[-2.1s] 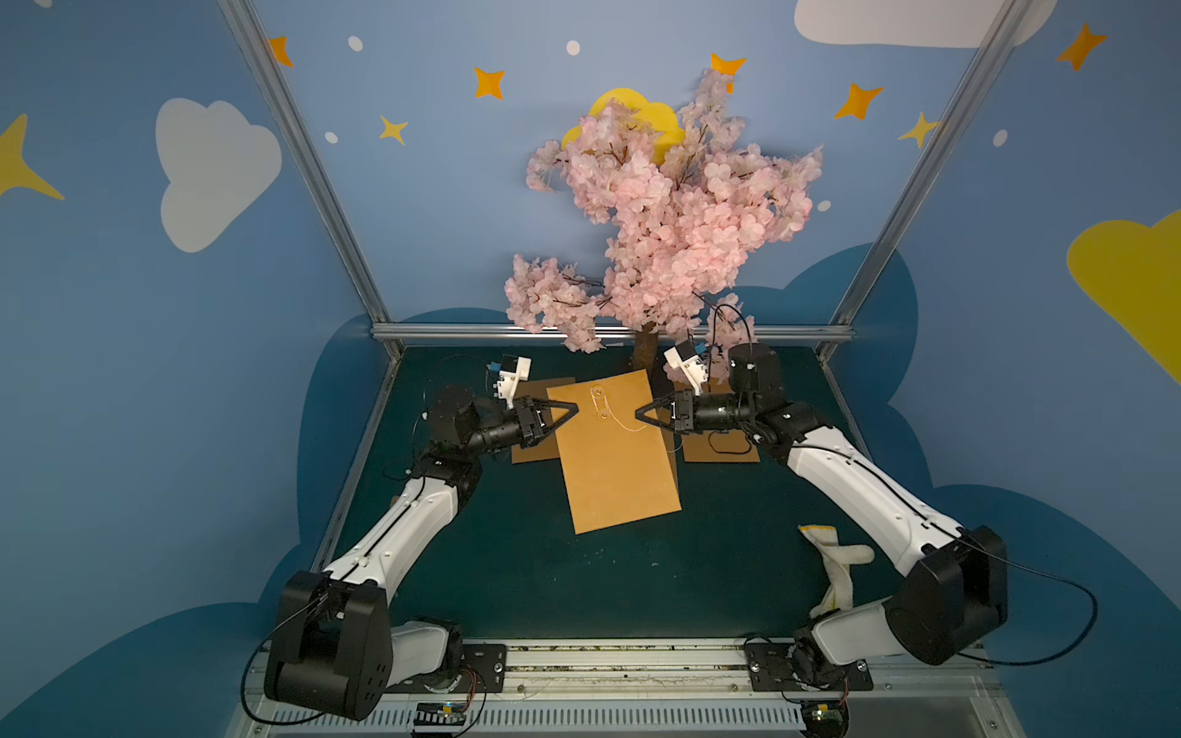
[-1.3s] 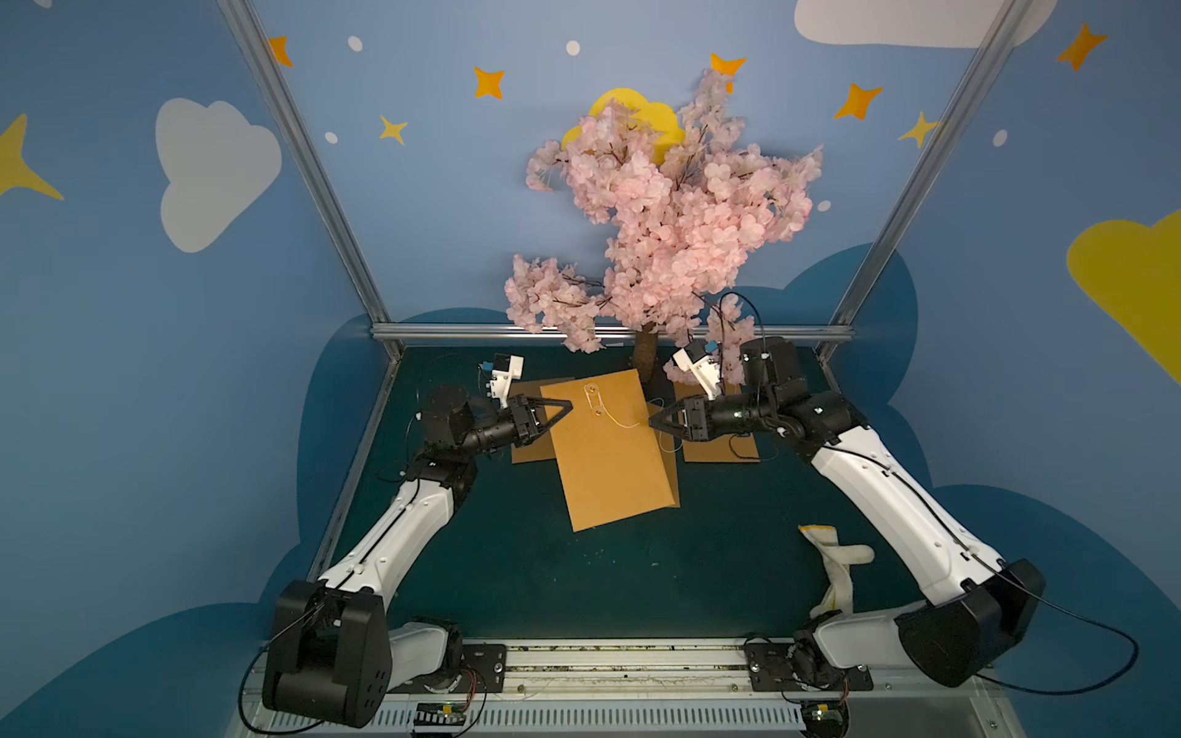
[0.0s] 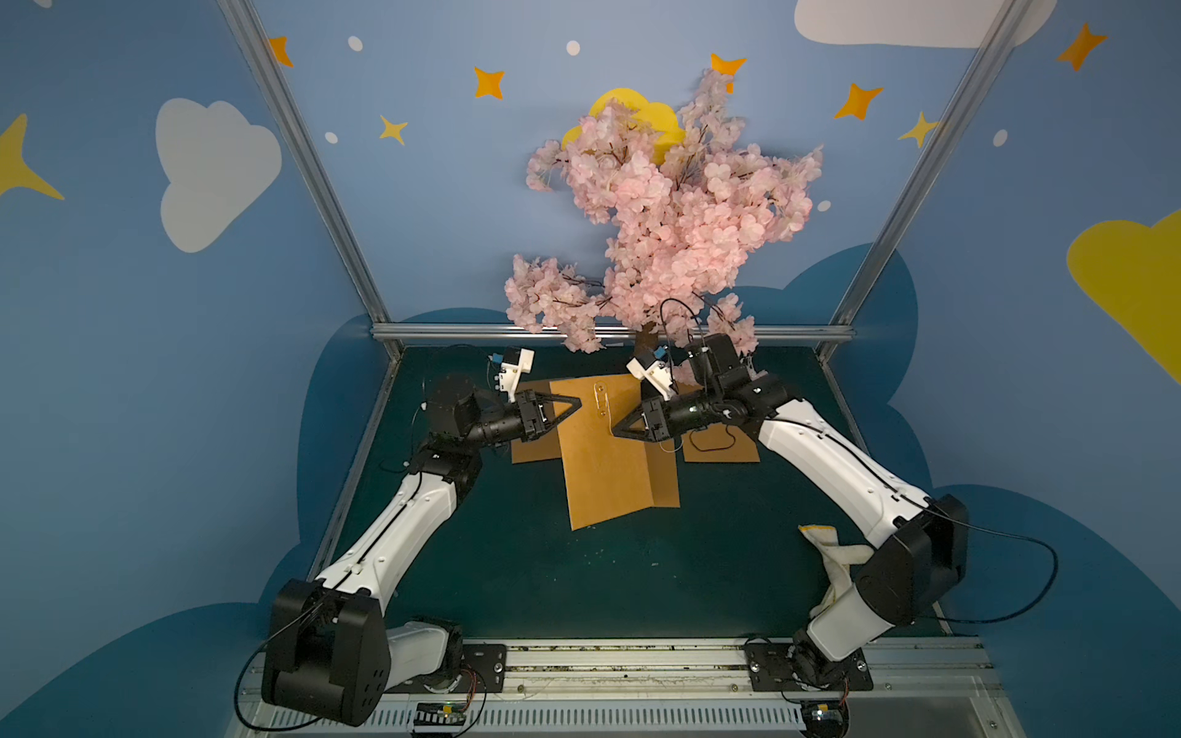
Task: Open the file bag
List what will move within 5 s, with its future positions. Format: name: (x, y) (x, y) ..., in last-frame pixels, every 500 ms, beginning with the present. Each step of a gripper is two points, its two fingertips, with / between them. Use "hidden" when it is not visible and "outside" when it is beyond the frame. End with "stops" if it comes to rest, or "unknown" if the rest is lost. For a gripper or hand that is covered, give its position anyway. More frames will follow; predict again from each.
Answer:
robot's right gripper: (613, 432)/(621, 431) (607, 442)/(612, 440) (606, 443)/(609, 442) (602, 441)/(602, 440) (603, 439)/(603, 439) (603, 448)/(613, 444) (597, 443)/(605, 440) (588, 442)/(596, 440) (588, 440)/(588, 440) (594, 441)/(601, 438) (604, 438)/(611, 435)

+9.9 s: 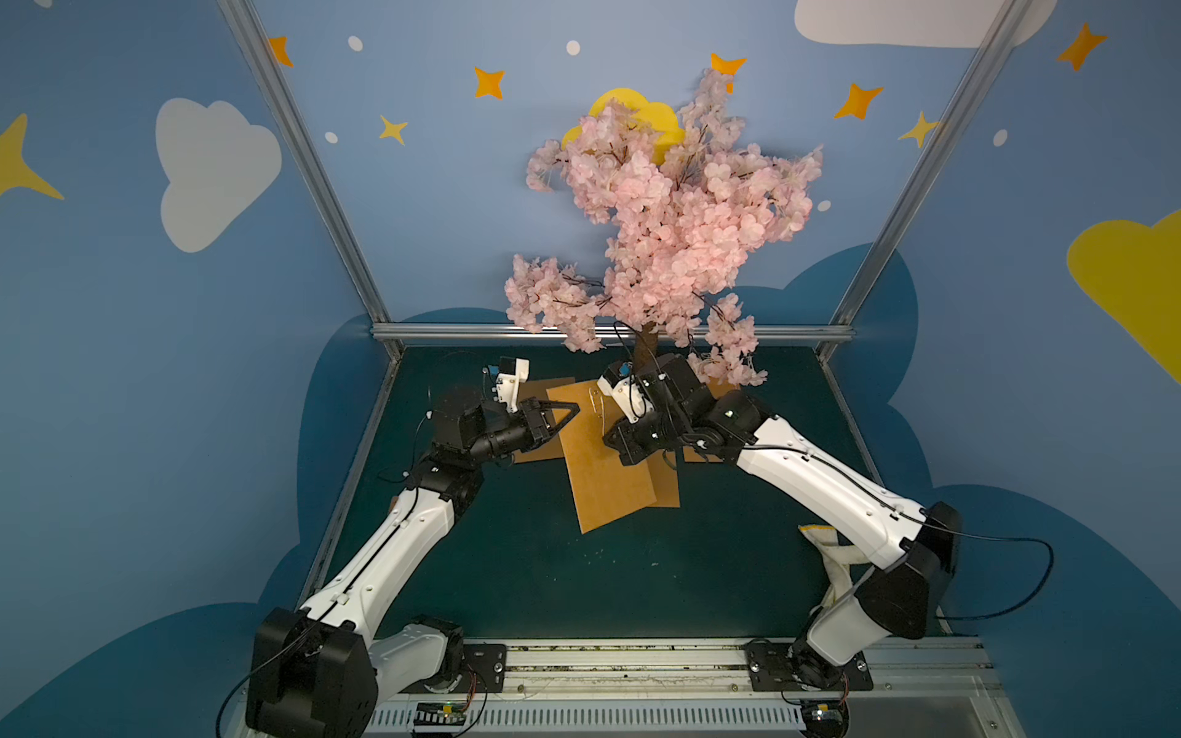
brown paper file bag: (602, 450) (602, 450) (603, 456) (605, 470) (605, 474) (604, 473) (601, 471) (600, 467) (600, 469) (604, 478) (608, 489)
robot's left gripper: (578, 408)/(578, 408) (574, 409)/(574, 409) (575, 415)/(575, 415) (577, 428)/(577, 428) (575, 430)/(575, 430) (577, 431)/(577, 431) (575, 429)/(576, 429) (575, 425)/(575, 425) (573, 427)/(573, 427) (577, 431)/(577, 431) (580, 444)/(580, 444)
robot's right gripper: (604, 441)/(605, 441) (610, 441)/(610, 441) (620, 438)/(620, 438) (636, 410)/(636, 410) (622, 443)/(629, 439) (606, 447)/(614, 442) (599, 446)/(605, 443) (600, 444)/(600, 444) (606, 441)/(606, 441) (620, 432)/(620, 432) (623, 416)/(623, 416)

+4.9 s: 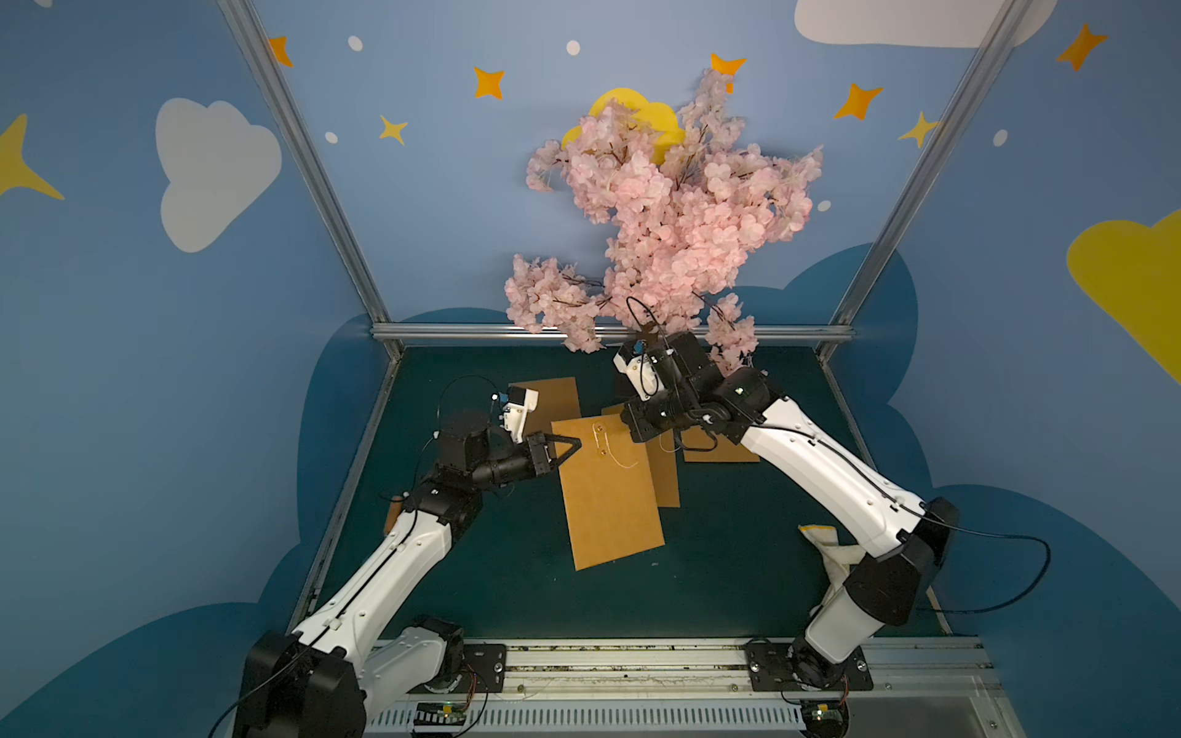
brown paper file bag: (607, 489) (609, 487) (607, 485) (606, 485) (605, 486) (604, 488) (604, 489) (604, 487) (605, 485) (598, 448) (594, 469)
robot's left gripper: (579, 444)/(579, 444) (579, 443)/(579, 443) (580, 442)/(580, 442) (579, 442)/(580, 442) (578, 441)/(578, 441) (575, 443)/(575, 443) (576, 445)/(576, 445) (582, 451)/(582, 451) (580, 442)/(580, 442) (564, 411)/(564, 411) (558, 420)/(558, 420)
robot's right gripper: (623, 417)/(623, 417) (611, 440)/(618, 437) (605, 444)/(613, 441) (604, 443)/(610, 440) (603, 444)/(604, 444) (607, 442)/(607, 442) (619, 422)/(619, 422) (607, 414)/(607, 414) (592, 435)/(592, 435) (649, 435)/(649, 435) (669, 406)/(670, 406)

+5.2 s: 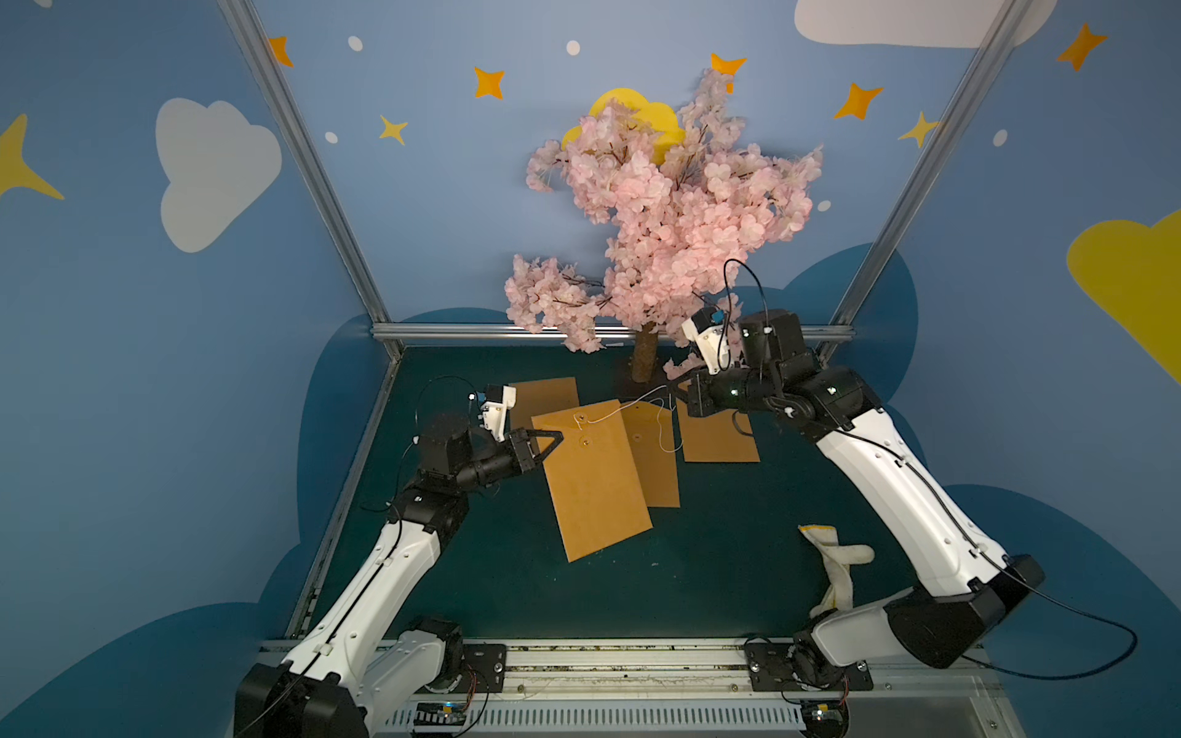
brown paper file bag: (592, 478) (599, 494) (606, 487) (608, 487) (612, 489) (616, 491) (618, 485) (618, 482) (614, 485) (613, 482) (605, 470)
robot's left gripper: (561, 437)/(561, 437) (566, 452)/(566, 452) (571, 443)/(571, 443) (573, 443)/(573, 443) (578, 444)/(578, 444) (582, 451)/(582, 451) (580, 453)/(580, 453) (576, 453)/(578, 452) (566, 436)/(569, 434) (567, 425)/(567, 425) (555, 415)/(555, 415)
robot's right gripper: (669, 387)/(669, 387) (665, 403)/(678, 399) (652, 433)/(667, 430) (637, 427)/(652, 425) (627, 423)/(642, 422) (623, 414)/(637, 414) (628, 406)/(632, 407) (625, 400)/(626, 400) (625, 402)/(625, 402) (624, 403)/(626, 403) (619, 422)/(624, 423)

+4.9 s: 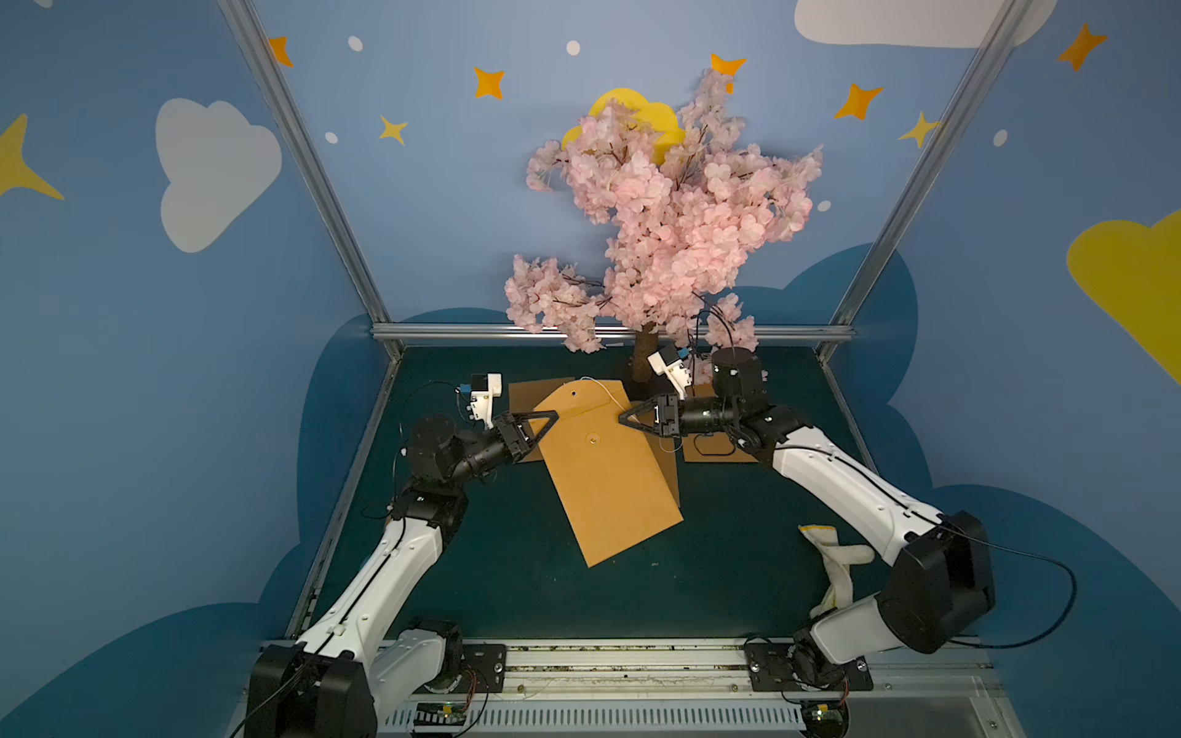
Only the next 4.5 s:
brown paper file bag: (605, 470) (604, 470) (611, 488) (625, 515) (590, 543) (539, 532) (535, 539) stops
robot's left gripper: (556, 416)/(556, 416) (554, 415)/(554, 415) (545, 428)/(553, 419) (514, 432)/(527, 420) (509, 432)/(523, 420) (507, 433)/(521, 421) (507, 435)/(521, 422) (504, 428)/(519, 412) (505, 420)/(520, 403) (506, 418)/(522, 403)
robot's right gripper: (620, 419)/(625, 420) (621, 440)/(625, 442) (631, 455)/(631, 455) (644, 487)/(644, 487) (609, 515)/(609, 515) (562, 511)/(562, 511) (557, 516)/(566, 520) (574, 513)/(592, 517) (589, 437)/(608, 440) (571, 422)/(591, 423)

